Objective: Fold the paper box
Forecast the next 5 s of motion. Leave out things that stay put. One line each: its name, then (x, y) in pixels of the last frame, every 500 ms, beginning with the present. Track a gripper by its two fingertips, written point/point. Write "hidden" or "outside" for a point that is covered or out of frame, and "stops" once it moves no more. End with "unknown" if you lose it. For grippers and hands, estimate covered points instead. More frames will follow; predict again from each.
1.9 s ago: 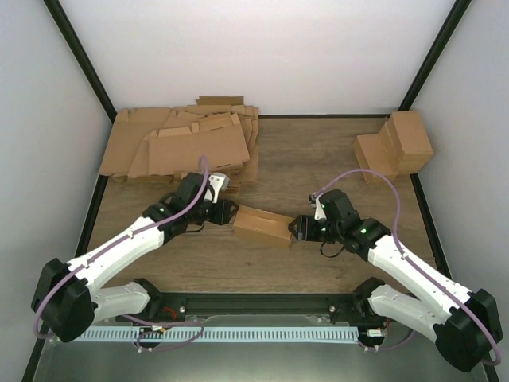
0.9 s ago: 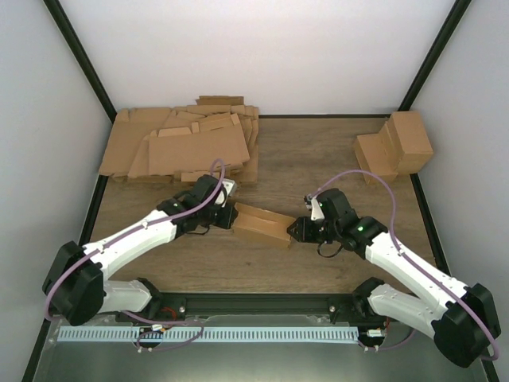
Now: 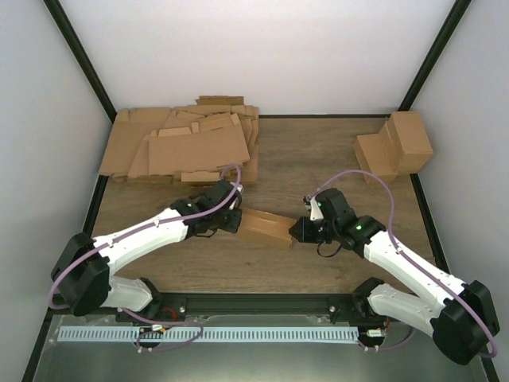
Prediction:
robot's left gripper: (236, 216)/(236, 217) (238, 217)/(239, 217) (239, 217)/(239, 218) (239, 217)/(240, 217) (238, 217)/(239, 217) (237, 220)/(240, 220) (231, 212)/(246, 216) (230, 211)/(245, 215) (234, 212)/(247, 216) (236, 213)/(245, 216) (241, 213)/(241, 213)
robot's right gripper: (290, 231)/(292, 232) (296, 232)/(296, 232) (298, 233)/(299, 233) (297, 234)/(297, 234) (296, 235)/(296, 235) (293, 238)/(297, 238) (289, 229)/(302, 229) (294, 231)/(305, 231) (295, 233)/(303, 233) (296, 233)/(301, 233) (298, 232)/(298, 232)

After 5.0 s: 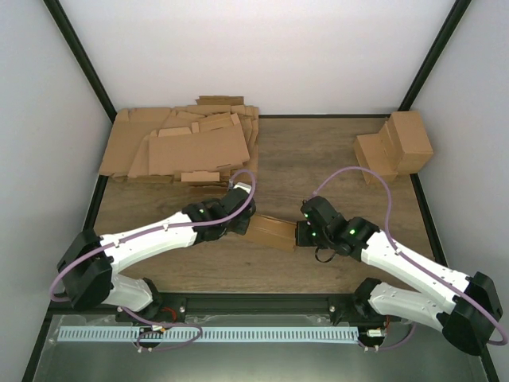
robot's left gripper: (241, 213)/(241, 213) (240, 218)/(241, 218) (234, 215)/(245, 219) (238, 201)/(244, 202) (256, 203)/(256, 203) (253, 216)/(253, 216) (252, 216)/(253, 216) (256, 217)/(256, 217) (260, 219)/(260, 219) (257, 212)/(257, 212) (256, 221)/(257, 221)
robot's right gripper: (298, 232)/(298, 232) (297, 234)/(297, 234) (292, 233)/(304, 234) (288, 213)/(294, 213) (284, 211)/(284, 211) (289, 225)/(289, 225) (290, 223)/(290, 223) (284, 223)/(284, 223) (285, 219)/(285, 219) (288, 226)/(288, 226) (285, 229)/(285, 229)

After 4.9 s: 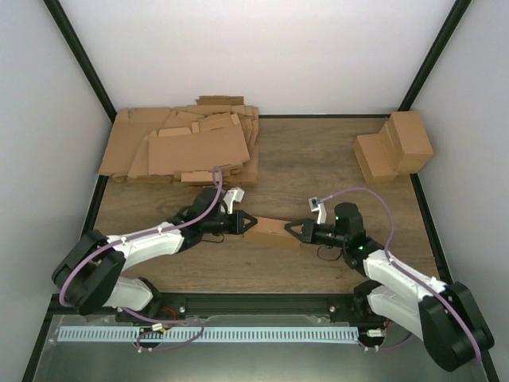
brown cardboard box: (273, 232) (272, 233) (273, 233) (274, 235) (275, 235) (274, 234) (274, 234) (274, 234) (274, 234) (275, 229) (275, 216)
robot's left gripper: (257, 221)/(257, 221) (257, 223)/(258, 223) (253, 221)/(253, 221) (254, 219)/(254, 219) (254, 223)/(255, 223) (232, 219)/(253, 217) (234, 220)/(257, 210) (258, 215)/(277, 237) (264, 217)/(269, 243) (264, 227)/(264, 242) (259, 208)/(263, 223)
robot's right gripper: (286, 226)/(286, 226) (282, 218)/(282, 218) (287, 225)/(287, 225) (289, 225)/(289, 225) (292, 224)/(293, 224) (296, 212)/(314, 216) (316, 211)/(337, 229) (314, 209)/(335, 222) (311, 213)/(331, 224) (313, 214)/(333, 226) (311, 187)/(322, 212)

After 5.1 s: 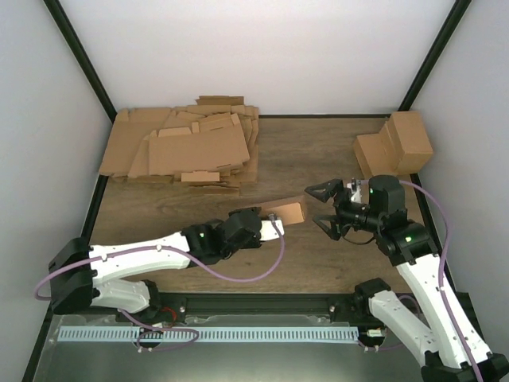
brown cardboard box: (275, 213) (279, 212) (281, 216) (287, 199) (313, 164) (360, 155) (372, 155) (378, 154) (382, 152) stops
robot's left gripper: (260, 208)/(264, 223) (262, 207)/(268, 222) (263, 209)/(269, 226) (260, 212)/(274, 246) (225, 207)/(250, 238) (225, 214)/(250, 241) (227, 217)/(252, 244) (235, 219)/(258, 248) (245, 221)/(267, 251) stops
robot's right gripper: (307, 188)/(314, 216) (307, 190)/(311, 221) (305, 200)/(307, 219) (303, 192)/(304, 207) (334, 170)/(333, 179) (379, 165)/(376, 173) (388, 162)/(384, 171) (391, 165)/(388, 174) (394, 161)/(390, 172) (399, 155)/(394, 173) (396, 155)/(394, 178)

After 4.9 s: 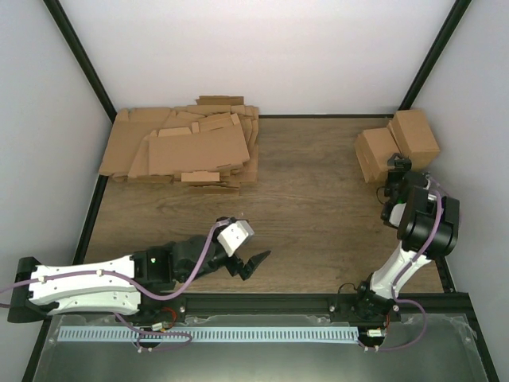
robot's left gripper: (249, 223)/(270, 252) (249, 223)/(270, 253) (249, 224)/(271, 254) (249, 224)/(270, 254) (249, 224)/(270, 254) (253, 221)/(275, 250) (242, 211)/(268, 236) (237, 204)/(263, 228) (236, 201)/(262, 224) (219, 194)/(247, 206) (167, 191)/(198, 189)
robot's right gripper: (397, 154)/(395, 176) (391, 157)/(392, 182) (389, 158)/(393, 178) (389, 158)/(391, 173) (386, 154)/(390, 174) (354, 145)/(359, 149) (353, 130)/(353, 130) (360, 138)/(360, 138) (346, 138)/(348, 138) (304, 163)/(322, 161) (316, 190)/(342, 190)

